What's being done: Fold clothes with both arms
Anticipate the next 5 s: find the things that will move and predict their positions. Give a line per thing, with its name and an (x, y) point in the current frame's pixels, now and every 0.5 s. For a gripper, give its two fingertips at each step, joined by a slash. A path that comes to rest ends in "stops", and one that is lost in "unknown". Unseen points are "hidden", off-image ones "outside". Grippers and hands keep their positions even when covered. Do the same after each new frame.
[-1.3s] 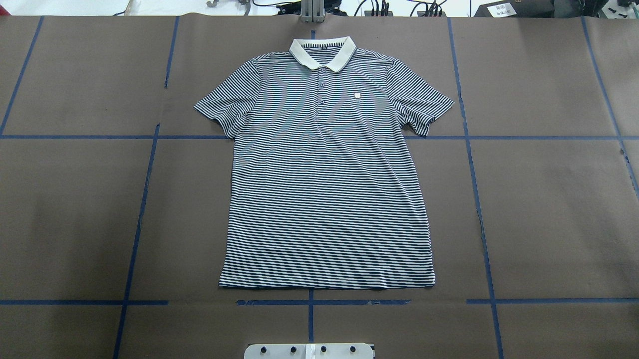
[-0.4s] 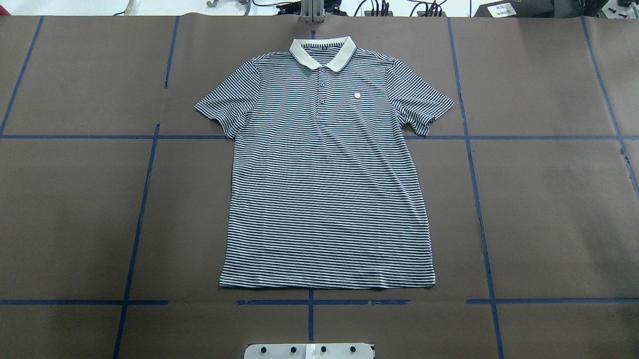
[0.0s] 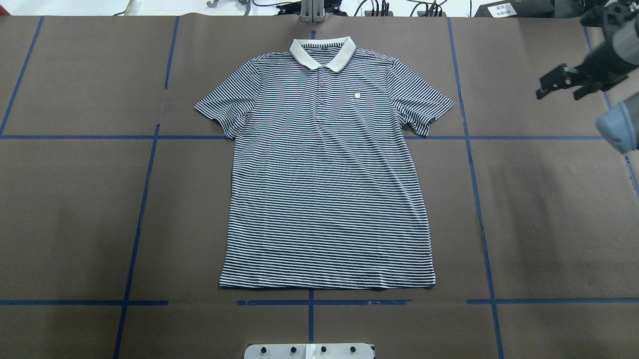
robot's left gripper: outside outside outside outside outside outside outside outside outside outside (19, 81)/(51, 85)
robot's right gripper: (540, 98)/(574, 99) (459, 61)/(490, 69) (433, 72)/(462, 82) (435, 84)/(462, 93) (432, 92)/(456, 100) (434, 98)/(447, 102) (433, 96)/(434, 96) (389, 87)/(389, 88) (364, 85)/(365, 86) (350, 77)/(368, 83) (356, 65)/(389, 78)

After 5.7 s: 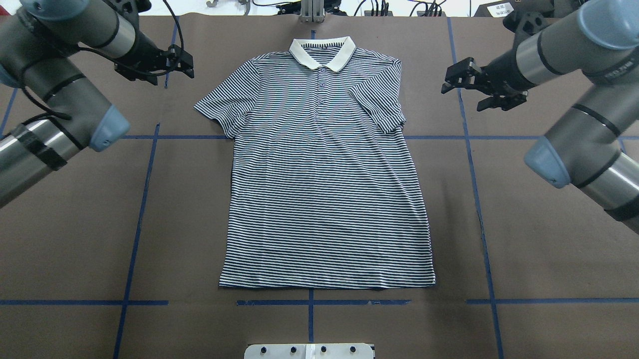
robot's left gripper: (160, 84)/(193, 77) (185, 96)/(213, 89) (190, 100)/(213, 95) (193, 106)/(213, 102) (203, 105)/(209, 103) (220, 95)/(221, 95) (257, 90)/(257, 90) (268, 89)/(269, 89) (268, 102)/(290, 94) (254, 135)/(280, 127) (240, 147)/(267, 138)
robot's right gripper: (444, 92)/(476, 108) (465, 100)/(497, 116) (461, 100)/(493, 115) (459, 100)/(491, 116) (459, 100)/(491, 116) (459, 101)/(491, 117) (459, 101)/(491, 116) (458, 101)/(490, 116) (435, 102)/(468, 119) (388, 159)/(421, 179) (381, 223)/(414, 243)

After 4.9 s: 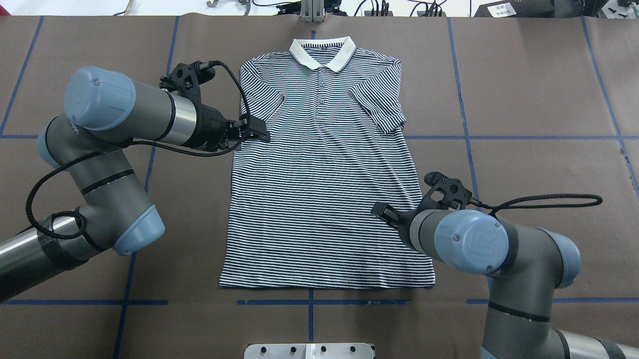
robot's left gripper: (242, 145)/(269, 137) (238, 148)/(265, 140) (237, 150)/(264, 141) (236, 151)/(263, 142) (236, 151)/(264, 142) (239, 178)/(266, 167) (219, 251)/(246, 241) (218, 274)/(243, 265) (216, 275)/(238, 268) (228, 271)/(228, 271) (227, 283)/(227, 283)
robot's right gripper: (380, 215)/(413, 235) (390, 244)/(422, 266) (407, 261)/(436, 281) (419, 266)/(441, 281) (428, 277)/(429, 277) (427, 277)/(427, 277) stops

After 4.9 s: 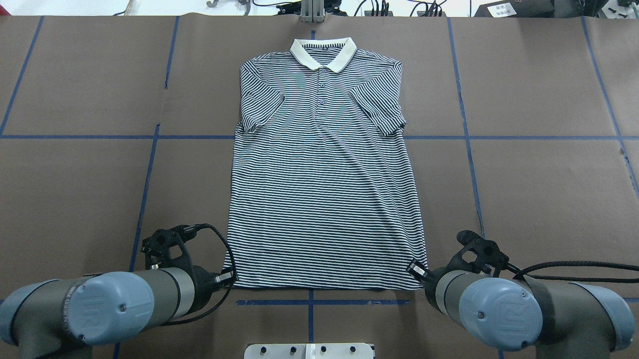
striped polo shirt: (326, 173) (326, 173) (326, 174) (326, 174) (326, 174) (326, 174) (326, 174) (326, 174) (325, 183) (325, 192) (324, 164)
robot's left gripper: (227, 279)/(227, 279) (225, 296)/(228, 295) (215, 288)/(232, 283) (214, 286)/(231, 281) (217, 285)/(235, 280) (217, 284)/(235, 279) (224, 280)/(228, 279) (234, 278)/(234, 278) (226, 290)/(226, 290) (219, 301)/(220, 300) (233, 193)/(234, 193)
robot's right gripper: (423, 279)/(424, 280) (425, 280)/(426, 281) (426, 281)/(427, 281) (426, 281)/(427, 282) (426, 282)/(427, 282) (425, 282)/(426, 282) (425, 282)/(426, 282) (425, 282)/(426, 282) (425, 288)/(425, 288) (437, 291)/(437, 292) (416, 216)/(417, 217)

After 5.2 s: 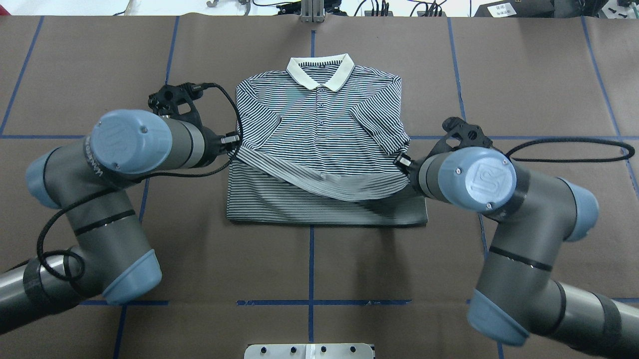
striped polo shirt: (323, 146) (321, 130) stops
robot's left gripper: (226, 146)/(226, 146) (216, 93)/(216, 93) (218, 85)/(218, 85) (221, 85)/(222, 85) (227, 83)/(227, 83) (224, 87)/(235, 83) (225, 83)/(236, 79) (225, 84)/(236, 80) (227, 89)/(239, 85) stops
robot's right gripper: (412, 172)/(413, 173) (417, 110)/(418, 110) (401, 93)/(401, 93) (406, 88)/(406, 88) (406, 85)/(406, 85) (398, 80)/(408, 86) (392, 88)/(414, 103) (390, 113)/(412, 132) (395, 149)/(416, 168) (400, 166)/(420, 183) (407, 174)/(410, 177)

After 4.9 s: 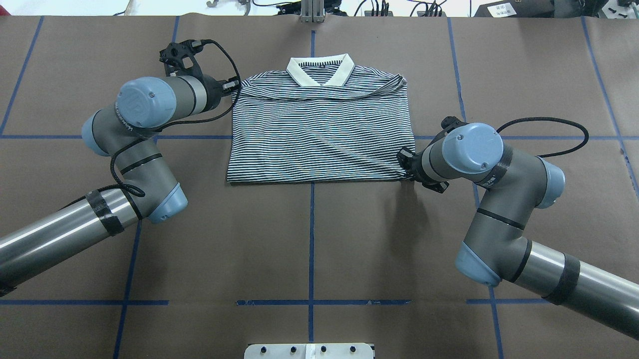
striped polo shirt: (321, 124) (329, 135) (354, 196) (369, 245) (369, 245) (369, 245) (369, 245) (369, 245) (369, 245) (366, 244) (361, 242)
robot's left gripper: (228, 90)/(239, 87) (231, 90)/(242, 87) (260, 100)/(270, 96) (262, 127)/(275, 118) (254, 175)/(268, 166) (242, 199)/(259, 190) (246, 231)/(269, 221) (244, 230)/(267, 222) (246, 229)/(266, 222) (245, 229)/(263, 223) (251, 226)/(252, 226)
robot's right gripper: (406, 173)/(412, 178) (414, 186)/(415, 186) (418, 283)/(419, 284) (416, 341)/(429, 350) (424, 248)/(456, 277) (425, 211)/(457, 238) stops

